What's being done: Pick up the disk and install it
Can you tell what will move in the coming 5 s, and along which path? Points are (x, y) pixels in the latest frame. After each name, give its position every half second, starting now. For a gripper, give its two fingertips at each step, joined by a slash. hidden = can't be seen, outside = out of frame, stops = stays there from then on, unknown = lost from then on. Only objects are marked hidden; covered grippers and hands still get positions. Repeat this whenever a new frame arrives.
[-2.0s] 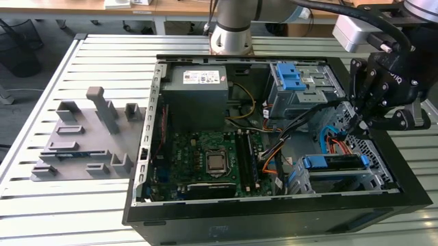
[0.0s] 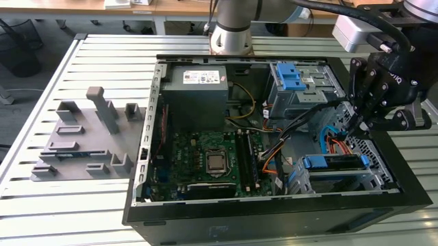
gripper: (353, 130)/(355, 134) (351, 128)/(356, 136) (351, 128)/(356, 136) (349, 126)/(356, 138) (347, 124)/(354, 136) (346, 124)/(353, 135) (346, 124)/(353, 135) (345, 124)/(352, 135) (343, 126)/(350, 137) stops

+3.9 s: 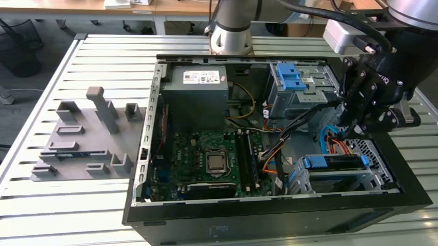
gripper: (344, 125)/(350, 137) (342, 127)/(349, 138) (341, 126)/(347, 138) (340, 126)/(346, 138) (339, 128)/(345, 139) (338, 128)/(345, 139) (338, 129)/(344, 140) (338, 129)/(344, 140) (337, 130)/(343, 141) stops

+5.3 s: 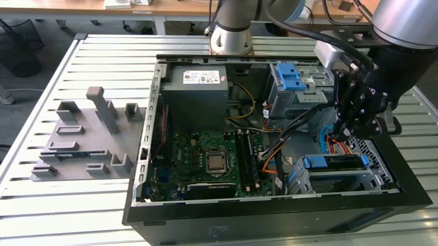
gripper: (337, 133)/(341, 140) (338, 136)/(340, 138) (339, 138)/(340, 141) (339, 139)/(341, 142) (338, 139)/(340, 142) (337, 138)/(338, 141) (337, 142)/(338, 145) (337, 144)/(339, 147) (337, 145)/(339, 149) stops

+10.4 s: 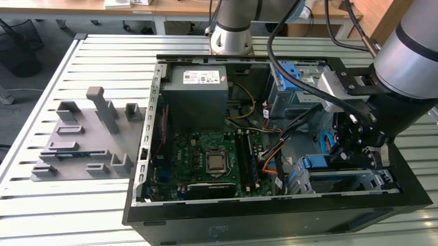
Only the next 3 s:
gripper: (336, 155)/(337, 158) (336, 155)/(337, 158) (335, 153)/(338, 160) (335, 151)/(339, 161) (336, 149)/(341, 160) (338, 147)/(343, 158) (340, 147)/(343, 154)

